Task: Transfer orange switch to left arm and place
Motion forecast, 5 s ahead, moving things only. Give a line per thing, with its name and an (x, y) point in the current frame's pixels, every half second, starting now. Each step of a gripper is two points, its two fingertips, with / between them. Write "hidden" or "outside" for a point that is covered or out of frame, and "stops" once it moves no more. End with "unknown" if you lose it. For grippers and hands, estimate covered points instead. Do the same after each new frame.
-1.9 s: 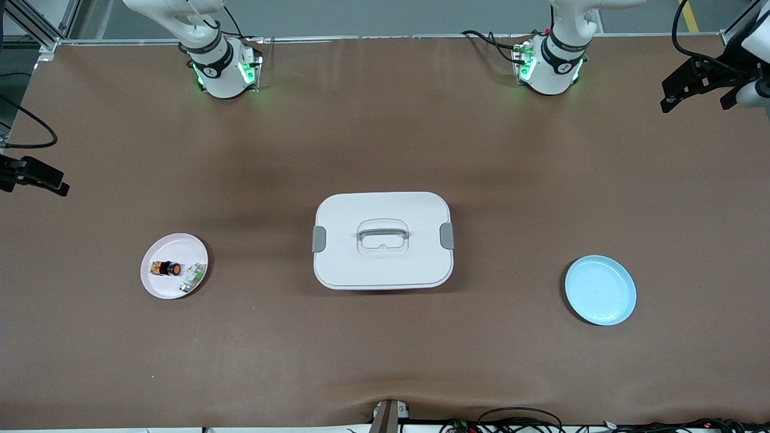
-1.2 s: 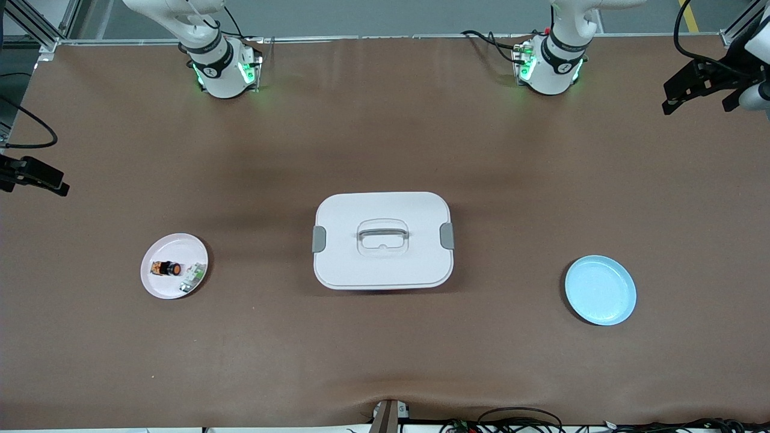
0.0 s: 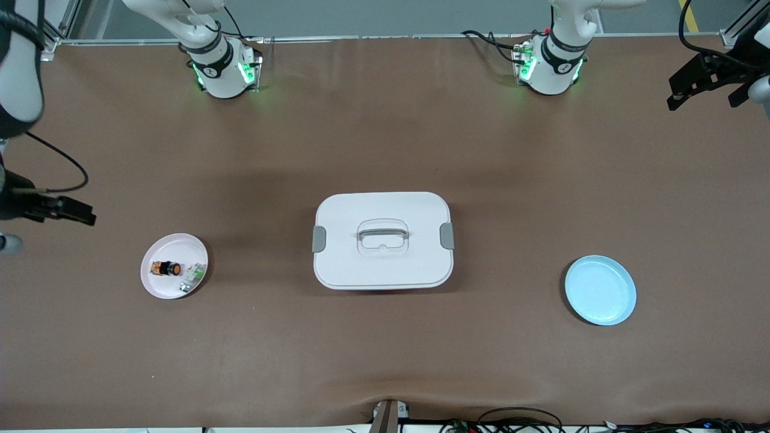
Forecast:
orange and black switch: (166, 268) (166, 268) (166, 268) (166, 268) (166, 268) (166, 268) (166, 268) (166, 268) (166, 268) (165, 263) (179, 251)
robot's right gripper: (45, 218)/(91, 221) (86, 263)/(127, 266) (116, 278)/(150, 282) (119, 283)/(151, 288) (135, 276)/(167, 279) (142, 269)/(172, 270) (145, 266)/(175, 269) (148, 267)/(177, 270) (154, 268)/(176, 270) (156, 261)/(177, 263) (159, 243)/(181, 248)

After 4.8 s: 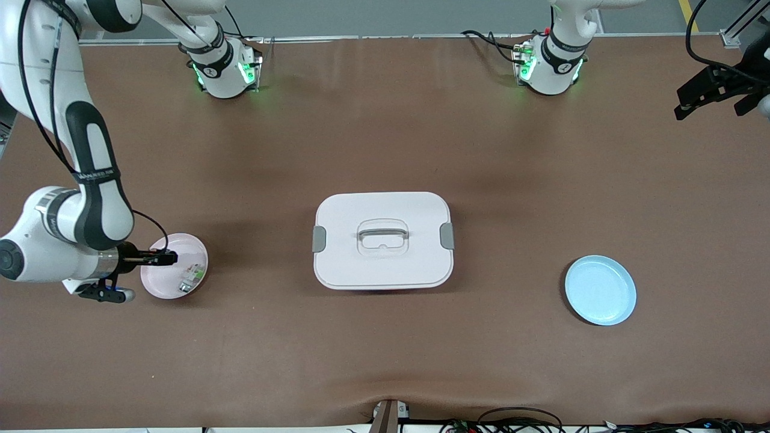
orange and black switch: (164, 257) (196, 244) (228, 231) (270, 219) (310, 214) (352, 211) (374, 210) (392, 210) (407, 210) stops
robot's left gripper: (678, 116)/(733, 112) (679, 115)/(734, 111) (665, 113)/(716, 113) (608, 109)/(656, 117) (544, 98)/(592, 107) (486, 113)/(530, 120) (441, 143)/(481, 147) (414, 176)/(452, 182) (415, 189)/(451, 196) (412, 200)/(442, 206) (405, 206)/(434, 211)
robot's right gripper: (153, 255)/(174, 258) (186, 232)/(207, 240) (216, 220)/(233, 234) (265, 210)/(279, 230) (307, 205)/(319, 229) (353, 204)/(363, 230) (385, 200)/(390, 229) (406, 202)/(410, 231) stops

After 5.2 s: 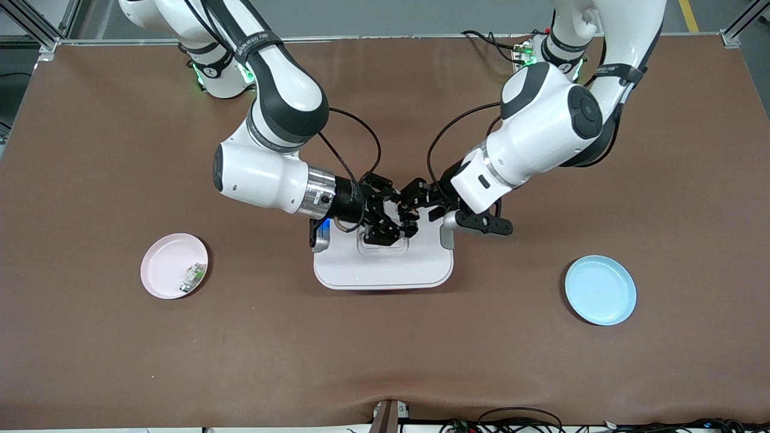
orange and black switch: (407, 210) (407, 210) (408, 209) (453, 226) (498, 242) (552, 260) (584, 268) (602, 268) (614, 270) (611, 277) (607, 285)
robot's left gripper: (399, 210)/(427, 216) (396, 211)/(413, 216) (397, 212)/(410, 215) (412, 218)/(425, 222) (460, 229)/(472, 233) (543, 251)/(554, 258) (576, 259)/(587, 267) (595, 261)/(606, 270) (612, 261)/(621, 272) (613, 272)/(621, 284) (608, 280)/(613, 292)
robot's right gripper: (410, 203)/(414, 232) (411, 202)/(415, 231) (412, 202)/(416, 231) (409, 198)/(414, 235) (402, 197)/(407, 236) (338, 179)/(354, 212) (272, 180)/(301, 198) (221, 189)/(256, 199) (162, 192)/(198, 195) (109, 182)/(147, 185) (60, 176)/(103, 181)

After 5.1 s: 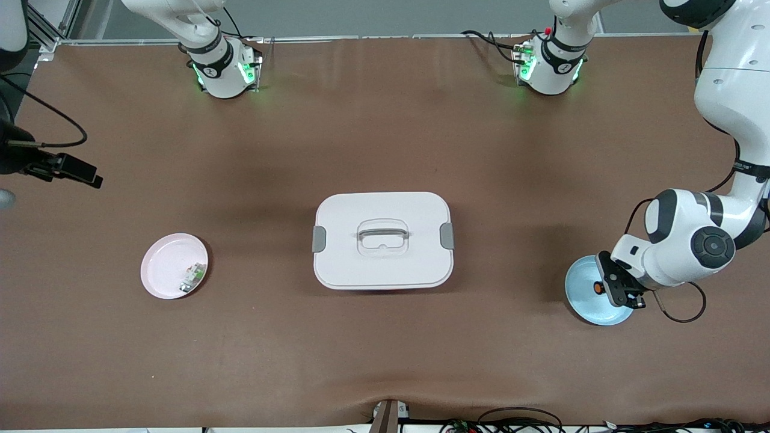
robot's left gripper: (608, 282)/(612, 294) (604, 288)/(607, 300) (602, 292)/(605, 304) (604, 286)/(610, 312) (613, 287)/(624, 321) (626, 278)/(650, 311) (617, 272)/(653, 292) (590, 276)/(629, 276) (591, 256)/(632, 244) (631, 215)/(682, 206) (666, 189)/(716, 176)
robot's right gripper: (55, 177)/(99, 183) (63, 186)/(107, 190) (75, 182)/(115, 185) (78, 176)/(118, 179) (67, 177)/(109, 180) (63, 179)/(105, 181) (61, 179)/(103, 181) (51, 179)/(95, 182) (33, 179)/(80, 183) (23, 172)/(70, 176) (21, 165)/(67, 169)

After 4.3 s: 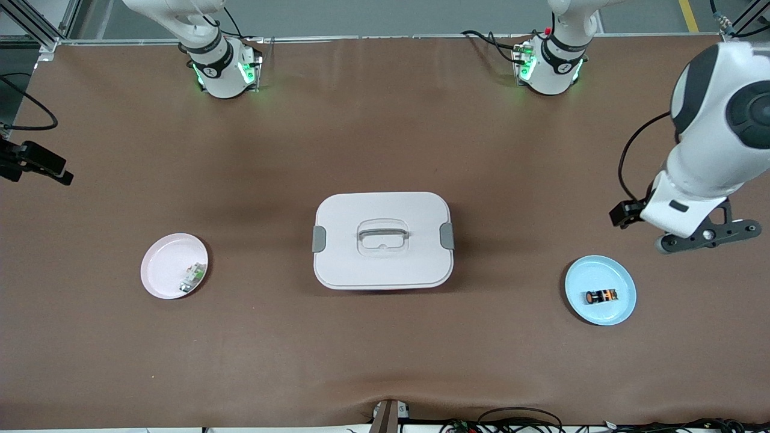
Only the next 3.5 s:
robot's left gripper: (622, 225)/(671, 214) (661, 204)/(711, 191) (690, 170)/(742, 155) (695, 152)/(749, 141) (685, 132)/(735, 123) (684, 125)/(734, 117) (667, 117)/(720, 111) (668, 116)/(721, 110)
robot's right gripper: (22, 178)/(70, 181) (22, 165)/(69, 169) (20, 165)/(66, 169) (21, 164)/(67, 169) (33, 169)/(77, 174) (33, 154)/(78, 157) (26, 140)/(72, 144) (22, 137)/(69, 141)

